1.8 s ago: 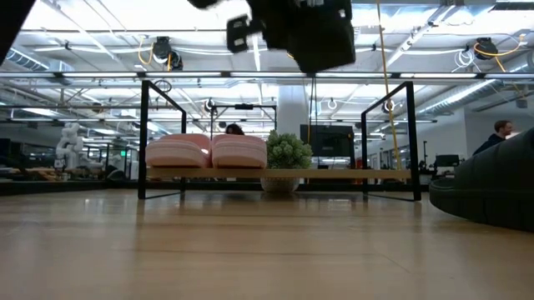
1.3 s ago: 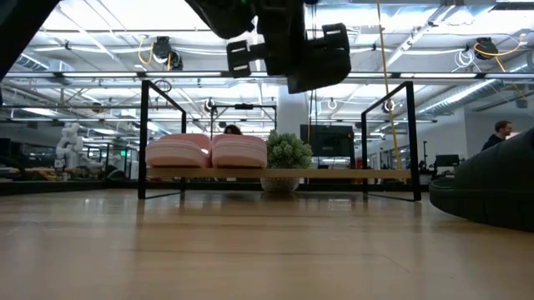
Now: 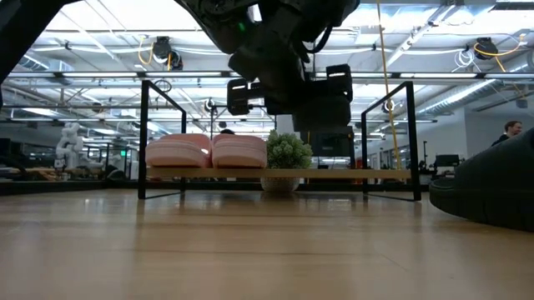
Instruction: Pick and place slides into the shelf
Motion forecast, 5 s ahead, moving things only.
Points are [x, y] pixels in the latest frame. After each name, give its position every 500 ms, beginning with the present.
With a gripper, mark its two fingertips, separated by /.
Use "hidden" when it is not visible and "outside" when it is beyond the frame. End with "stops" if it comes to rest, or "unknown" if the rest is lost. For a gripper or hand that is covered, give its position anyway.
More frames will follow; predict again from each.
black slide sandal: [321, 107] [310, 121] [302, 134] [299, 142] [299, 143] [302, 147] [303, 149] [305, 150] [304, 151] stops
robot's left gripper: [296, 108]/[296, 108] [288, 120]/[288, 120] [279, 133]/[279, 133] [278, 139]/[278, 139] [279, 139]/[279, 139] [282, 144]/[282, 144] [284, 147]/[284, 147] [286, 148]/[286, 148] [282, 149]/[293, 149] [278, 141]/[294, 141] [279, 141]/[295, 141]

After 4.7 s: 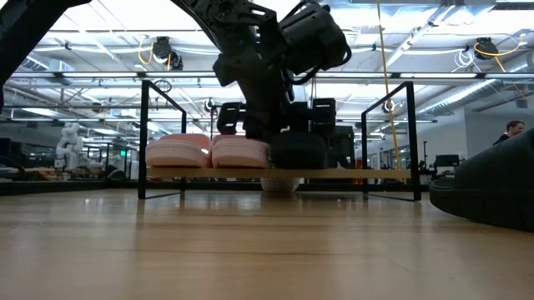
black slide sandal: [300, 150] [300, 150] [302, 151] [307, 150] [307, 147] [314, 136] [306, 141] [302, 148] [305, 151] stops
robot's left gripper: [279, 140]/[295, 139] [281, 143]/[297, 142] [281, 143]/[297, 142] [289, 144]/[291, 144] [288, 140]/[288, 140] [295, 129]/[295, 129] [280, 139]/[280, 139] [279, 148]/[279, 148] [283, 148]/[285, 148] [280, 151]/[289, 149] [277, 151]/[293, 148]

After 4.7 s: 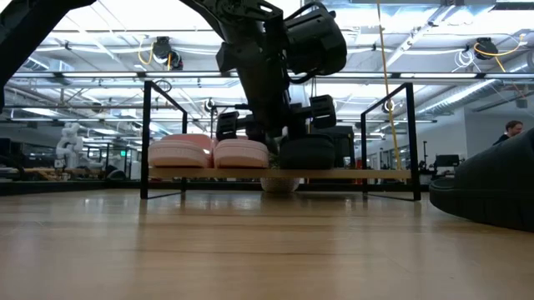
robot's left gripper: [279, 151]/[291, 149] [283, 144]/[299, 141] [279, 133]/[295, 132] [284, 134]/[301, 133] [286, 135]/[303, 134] [286, 139]/[302, 138] [287, 137]/[304, 136] [291, 106]/[310, 104] outside [196, 4]/[208, 5] [196, 16]/[207, 18]
robot's right gripper: outside outside outside outside outside outside outside outside outside [329, 89]/[327, 87] [316, 116]/[315, 113]

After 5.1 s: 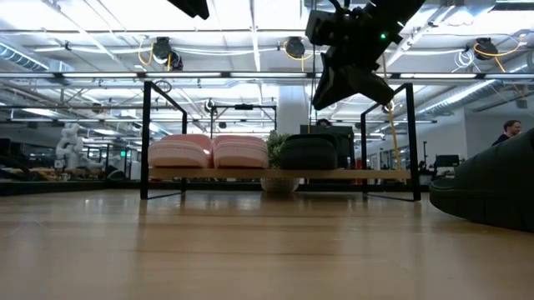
black slide sandal: [309, 152] [309, 152] [309, 152] [309, 152] [309, 152] [310, 152] [315, 152] [320, 152] stops
robot's right gripper: [315, 116]/[314, 113] [316, 123]/[315, 120] [329, 132]/[328, 129] [329, 134]/[326, 126] [324, 132]/[319, 123] [320, 136]/[316, 127] [316, 147]/[312, 137] [311, 143]/[307, 133] [308, 142]/[305, 133] [310, 148]/[307, 138] [304, 145]/[303, 140]

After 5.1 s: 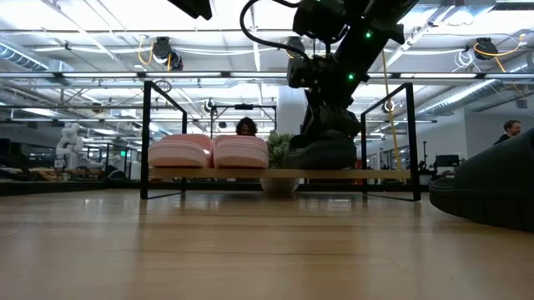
black slide sandal: [320, 151] [316, 149] [309, 146] [303, 145] [300, 152] stops
black slide sandal: [516, 186] [516, 186] [516, 186] [516, 186] [516, 186] [516, 186] [516, 186] [519, 186] [522, 186] [526, 187] [526, 187]
robot's right gripper: [304, 145]/[303, 141] [301, 141]/[301, 141] [295, 134]/[295, 134] [290, 133]/[290, 133] [288, 152]/[288, 151] [284, 144]/[285, 138] [288, 136]/[289, 125] [328, 83]/[323, 74] [482, 138]/[453, 130] outside outside

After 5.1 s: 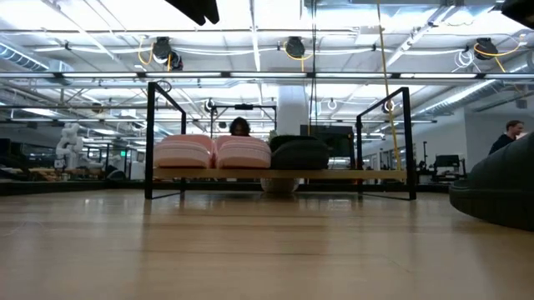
black slide sandal: [526, 187] [526, 187] [526, 187] [526, 187] [526, 187] [514, 187] [501, 187] [494, 182] [488, 182] [482, 170] [467, 105]
robot's right gripper: outside outside outside outside outside outside outside outside/[513, 162] [511, 167]/[493, 157] [500, 161]/[499, 161] [448, 108]/[448, 108]

